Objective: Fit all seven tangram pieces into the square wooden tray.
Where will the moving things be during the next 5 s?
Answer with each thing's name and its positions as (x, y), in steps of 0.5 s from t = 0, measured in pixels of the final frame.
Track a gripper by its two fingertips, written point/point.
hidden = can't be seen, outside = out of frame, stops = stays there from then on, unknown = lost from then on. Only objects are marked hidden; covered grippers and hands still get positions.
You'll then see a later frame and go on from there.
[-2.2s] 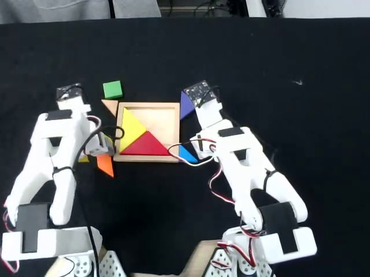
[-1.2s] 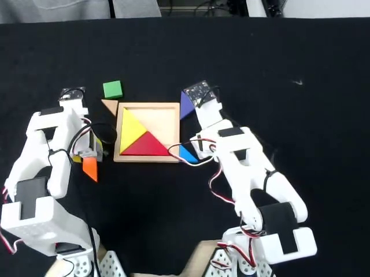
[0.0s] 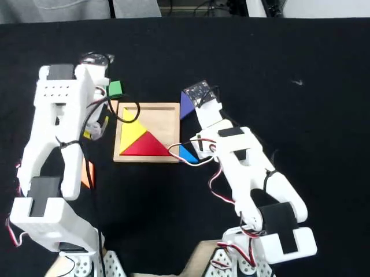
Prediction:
orange parallelogram: (87, 172) (87, 173) (87, 173) (84, 174) (80, 175) (79, 176) (79, 176) (79, 176) (83, 177) (92, 174) (95, 173)
left gripper: (88, 137)/(97, 138) (80, 159)/(96, 164) (76, 171)/(92, 174) (75, 170)/(93, 175) (73, 168)/(90, 174) (77, 162)/(92, 168) (73, 160)/(85, 165) (49, 181)/(58, 182) (62, 192)/(69, 193) (85, 192)/(92, 194) (90, 181)/(101, 184)

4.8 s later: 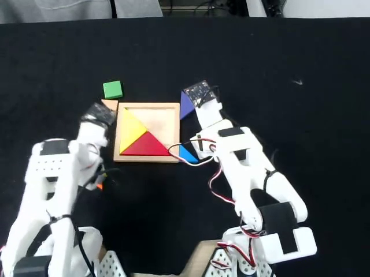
orange parallelogram: (95, 173) (95, 173) (93, 170) (92, 169) (92, 169) (92, 169) (92, 168) (95, 169) (110, 154) (137, 142) (167, 138)
left gripper: (91, 182)/(99, 185) (88, 178)/(103, 182) (88, 176)/(105, 180) (87, 171)/(101, 174) (88, 168)/(99, 170) (87, 170)/(101, 173) (86, 175)/(105, 178) (86, 174)/(105, 178) (101, 160)/(118, 163) (130, 147)/(145, 149) (160, 140)/(176, 142)
right gripper: (210, 157)/(219, 154) (210, 157)/(219, 154) (210, 157)/(219, 154) (210, 157)/(219, 154) (210, 157)/(219, 154) (210, 157)/(219, 154) (210, 157)/(219, 154) (210, 157)/(219, 154) (210, 157)/(219, 154) (215, 156)/(223, 154) (223, 155)/(231, 153)

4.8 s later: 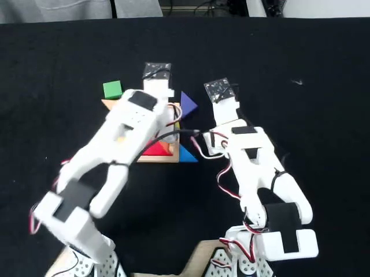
orange parallelogram: (166, 137) (169, 138) (169, 139) (169, 139) (169, 139) (168, 139) (167, 138) (166, 138) (166, 139) (165, 143) (164, 145)
purple triangle: (187, 106) (187, 106) (187, 106) (187, 106) (187, 106) (187, 106) (187, 106) (187, 106) (188, 107) (193, 112) (205, 115)
left gripper: (159, 140)/(174, 141) (162, 140)/(180, 142) (153, 143)/(177, 140) (144, 145)/(173, 137) (117, 131)/(139, 126) (82, 151)/(100, 142) (84, 163)/(99, 155) stops
right gripper: (223, 155)/(231, 153) (223, 155)/(231, 153) (223, 155)/(231, 153) (223, 155)/(231, 153) (218, 153)/(226, 151) (197, 148)/(205, 146) (180, 135)/(187, 131) (187, 110)/(194, 107) (185, 103)/(193, 101) (186, 109)/(194, 106) (198, 113)/(205, 109)

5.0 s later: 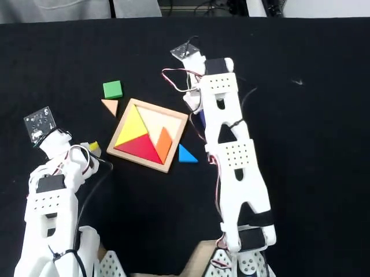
purple triangle: (205, 115) (207, 115) (212, 114) (213, 111) (204, 104) (201, 102) (201, 102) (198, 104) (193, 101) (191, 100) (198, 107)
right gripper: (198, 113)/(205, 109) (199, 113)/(206, 110) (204, 116)/(212, 111) (205, 116)/(213, 110) (205, 110)/(212, 105) (203, 111)/(209, 105) (201, 113)/(207, 106) (200, 113)/(206, 106) (201, 99)/(207, 93) (193, 96)/(199, 91) (190, 106)/(197, 101)

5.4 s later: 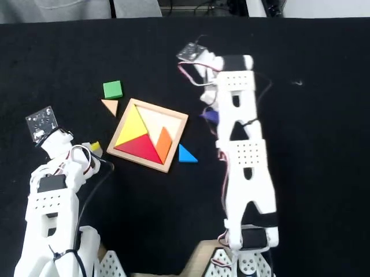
right gripper: (214, 109)/(220, 103) (245, 110)/(251, 104) (229, 120)/(235, 111) (220, 126)/(229, 114) (220, 123)/(228, 111) (218, 122)/(226, 110) (225, 122)/(232, 111) (227, 121)/(234, 110) (222, 123)/(230, 111) stops

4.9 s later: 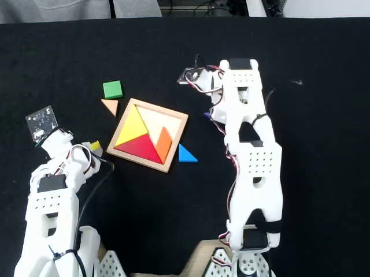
purple triangle: (220, 118) (220, 118) (220, 118) (220, 118) (213, 118) (196, 118) (179, 118) (171, 123) stops
left gripper: (86, 162)/(101, 151) (86, 162)/(101, 151) (86, 162)/(101, 151) (86, 162)/(101, 151) (86, 162)/(101, 151) (86, 162)/(101, 151) (86, 162)/(101, 151) (86, 162)/(101, 151) (86, 162)/(101, 151) (86, 162)/(101, 151) (76, 171)/(92, 170)
right gripper: (220, 124)/(228, 111) (219, 124)/(227, 111) (219, 124)/(227, 111) (219, 124)/(227, 111) (211, 124)/(220, 112) (193, 124)/(203, 113) (174, 125)/(186, 114) (166, 128)/(179, 118) (163, 129)/(178, 118) (166, 118)/(183, 107) (199, 112)/(217, 104)

